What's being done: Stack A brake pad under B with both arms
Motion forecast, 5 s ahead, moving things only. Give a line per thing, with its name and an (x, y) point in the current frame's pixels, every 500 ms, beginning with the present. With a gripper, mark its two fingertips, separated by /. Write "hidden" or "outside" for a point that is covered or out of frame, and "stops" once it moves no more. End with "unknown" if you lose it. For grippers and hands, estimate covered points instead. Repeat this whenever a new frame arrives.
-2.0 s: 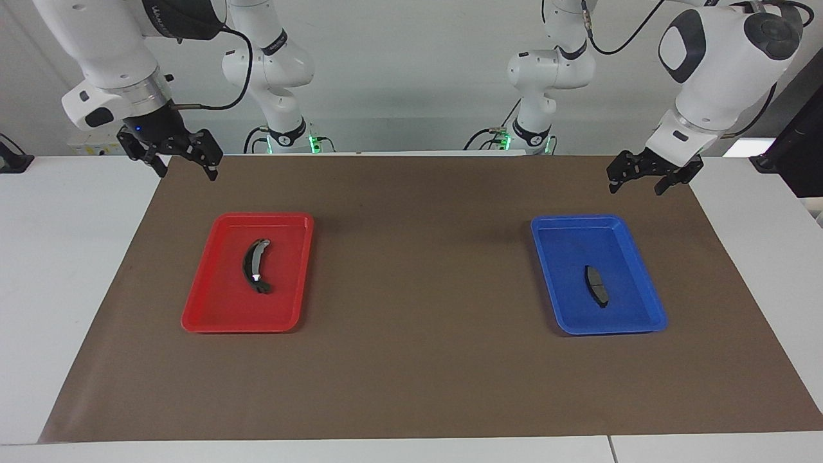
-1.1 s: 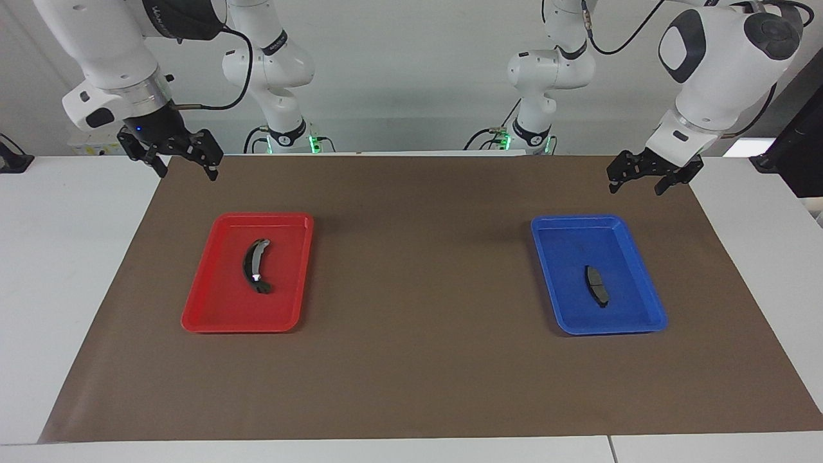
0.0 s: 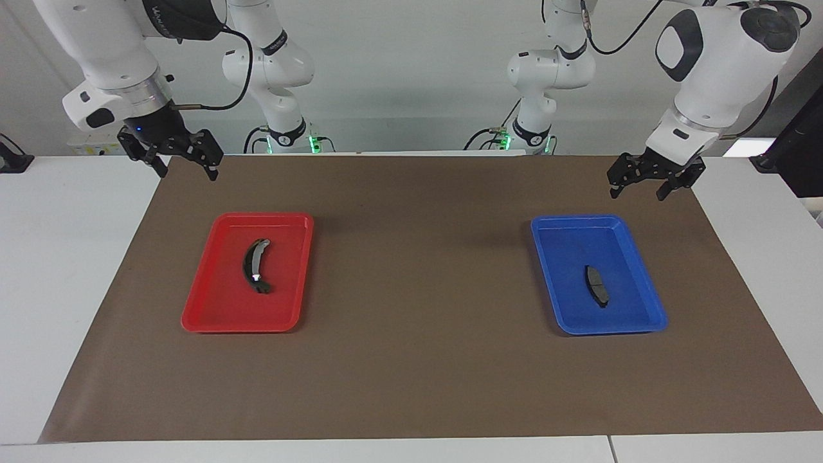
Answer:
small dark brake pad: (597, 286) (597, 286) (597, 286) (597, 286) (597, 286) (589, 285) (562, 282) (488, 272) (445, 275) stops
robot's left gripper: (619, 194)/(662, 195) (609, 208)/(650, 209) (593, 242)/(630, 242) (579, 280)/(612, 280) (582, 285)/(612, 285) (593, 280)/(608, 281) (573, 278)/(589, 280) (473, 265)/(488, 267) (436, 273)/(450, 274) (432, 272)/(459, 273) (491, 262)/(527, 260)
robot's right gripper: (164, 174)/(211, 177) (164, 174)/(212, 177) (164, 174)/(212, 177) (164, 174)/(211, 177) (164, 174)/(211, 177) (164, 174)/(211, 177) (168, 187)/(214, 190) (201, 239)/(242, 238) (225, 269)/(262, 266) (232, 271)/(267, 265) (238, 269)/(266, 265)

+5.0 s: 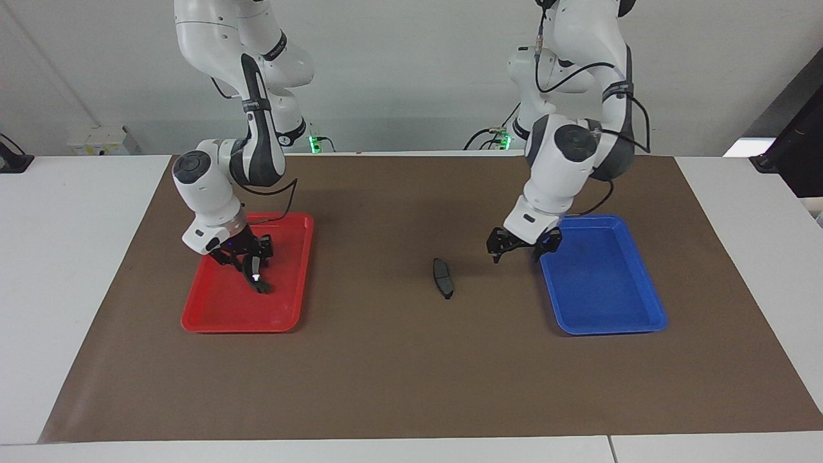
curved black and silver brake shoe: (256, 265) (259, 264) (287, 270) (379, 280) (420, 283) (433, 281) (444, 279) stops
robot's left gripper: (499, 260)/(535, 259) (581, 237)/(620, 239) (620, 194)/(663, 198) (624, 186)/(667, 190) stops
robot's right gripper: (239, 269)/(265, 265) (244, 265)/(261, 262) (275, 268)/(293, 265) (370, 280)/(388, 278) (408, 280)/(425, 279) (425, 282)/(442, 281) (428, 282)/(444, 280) (430, 281)/(446, 278) (430, 281)/(445, 278) (429, 281)/(445, 278) (418, 281)/(449, 276)

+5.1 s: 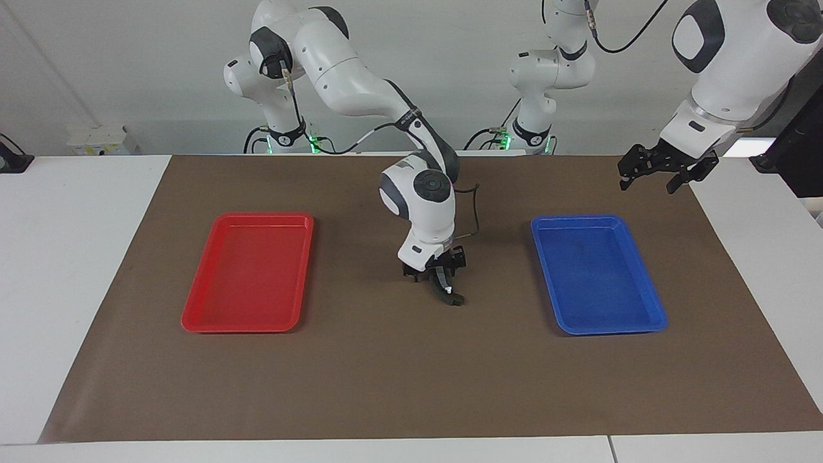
robot's right gripper: (417, 280)/(450, 275) (401, 278)/(438, 275) (295, 257)/(337, 263) (192, 205)/(236, 212) (151, 162)/(196, 170) (158, 164)/(203, 170) stops

